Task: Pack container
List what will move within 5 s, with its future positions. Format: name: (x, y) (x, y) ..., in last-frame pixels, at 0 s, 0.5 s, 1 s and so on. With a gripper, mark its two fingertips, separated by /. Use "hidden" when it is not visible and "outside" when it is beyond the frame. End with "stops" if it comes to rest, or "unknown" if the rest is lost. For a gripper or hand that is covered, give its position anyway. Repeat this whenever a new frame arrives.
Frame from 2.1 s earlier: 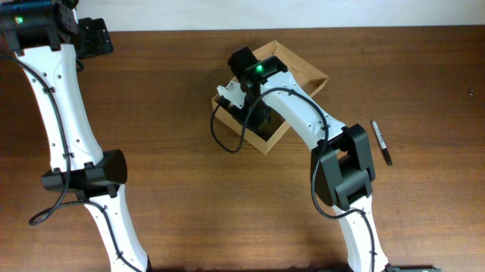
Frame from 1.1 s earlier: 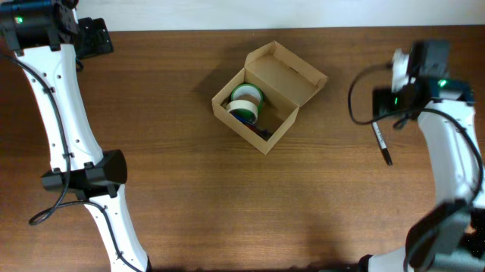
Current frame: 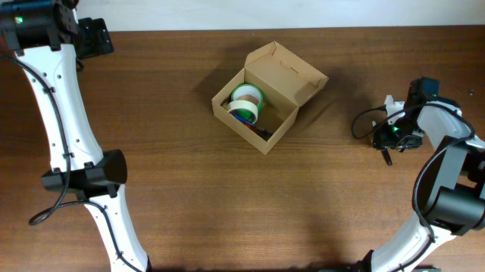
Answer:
black and white marker: (381, 142) (382, 142) (386, 105) hidden (249, 113) (247, 115) hidden (251, 124) (251, 124) (252, 122) (254, 118)
cardboard box with lid: (269, 97) (269, 97) (269, 97) (269, 97) (269, 97) (269, 97) (269, 97) (269, 97) (269, 97) (266, 94) (260, 89)
robot's left gripper: (57, 58)/(102, 46) (57, 58)/(102, 46) (57, 58)/(102, 46) (57, 58)/(102, 46) (57, 58)/(102, 46) (57, 58)/(102, 46) (57, 58)/(102, 46) (57, 58)/(102, 46) (55, 51)/(100, 39) (84, 46)/(108, 38) (88, 51)/(113, 43)
robot's right gripper: (375, 146)/(394, 145) (380, 145)/(387, 145) (384, 109)/(384, 109) (283, 61)/(284, 61) (246, 104)/(246, 104) (245, 113)/(245, 112) (242, 121)/(250, 114) (250, 100)/(263, 89) (405, 54)/(414, 55) (341, 103)/(341, 103) (304, 88)/(304, 88)

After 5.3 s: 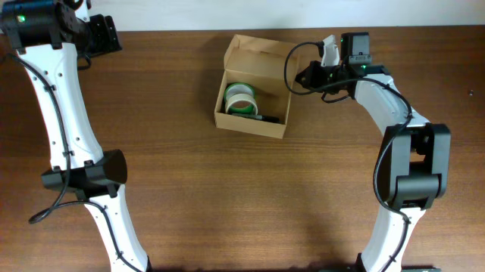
robot's left gripper: (87, 52)/(118, 42) (160, 66)/(160, 66) (214, 96)/(214, 96) (206, 101)/(206, 101) (221, 115)/(221, 115) (222, 121)/(222, 121) (219, 120)/(219, 120) (207, 114)/(207, 114) (201, 73)/(201, 73) (215, 59)/(215, 59) (218, 62)/(218, 62)
robot's right gripper: (296, 78)/(296, 78) (296, 90)/(296, 90) (302, 112)/(302, 112) (303, 118)/(303, 118) (296, 109)/(296, 109) (293, 111)/(293, 111) (292, 104)/(292, 104) (310, 93)/(310, 93) (320, 78)/(320, 78) (311, 79)/(311, 79) (307, 82)/(307, 82)

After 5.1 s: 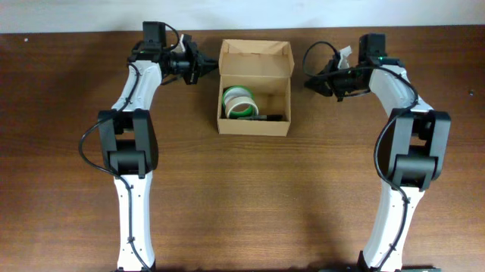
cardboard box with lid: (255, 88) (255, 88) (255, 88) (255, 79) (252, 79) (250, 83) (250, 88) (250, 93) (251, 100) (251, 107) (251, 107)
robot's left gripper: (221, 63)/(221, 63) (227, 71)/(227, 71) (230, 71)/(230, 71) (232, 57)/(232, 57) (234, 47)/(234, 47) (234, 23)/(234, 23) (231, 34)/(231, 34) (223, 52)/(223, 52) (225, 69)/(225, 69) (234, 69)/(234, 69) (220, 74)/(220, 74)
robot's right gripper: (305, 84)/(305, 84) (298, 80)/(298, 80) (290, 83)/(290, 83) (284, 64)/(284, 64) (282, 59)/(282, 59) (284, 26)/(284, 26) (273, 31)/(273, 31) (270, 45)/(270, 45) (281, 66)/(281, 66) (292, 91)/(292, 91) (297, 93)/(297, 93)

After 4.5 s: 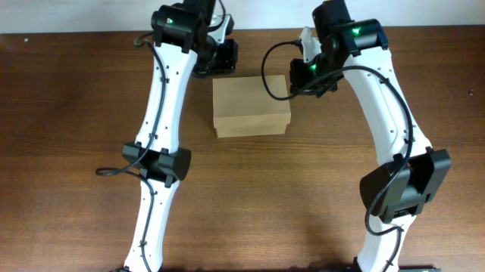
robot's left gripper: (234, 69)/(234, 69) (220, 74)/(220, 74) (223, 100)/(223, 100) (221, 106)/(221, 106) (217, 107)/(217, 107) (169, 55)/(171, 55) (102, 98)/(105, 97) (70, 86)/(125, 74) stops
robot's right gripper: (292, 91)/(292, 91) (297, 93)/(297, 93) (297, 95)/(297, 95) (283, 106)/(283, 106) (283, 103)/(283, 103) (326, 58)/(326, 58) (378, 78)/(378, 78) (381, 65)/(438, 68) (382, 66)/(438, 68) (384, 57)/(441, 60) (403, 111)/(459, 118)

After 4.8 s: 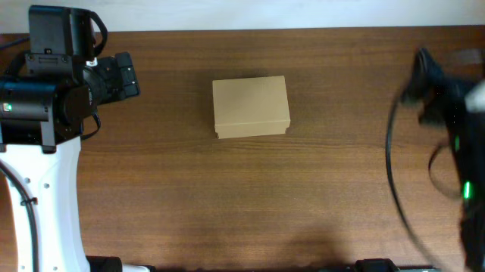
robot's left gripper: (71, 87)/(125, 74) (71, 87)/(125, 74) (71, 87)/(125, 74) (71, 87)/(125, 74) (71, 91)/(125, 79) (59, 147)/(111, 127) (74, 166)/(118, 147) (96, 179)/(135, 162) (100, 181)/(138, 165) stops
robot's right gripper: (419, 53)/(482, 62) (363, 156)/(403, 163) (353, 163)/(387, 171) stops

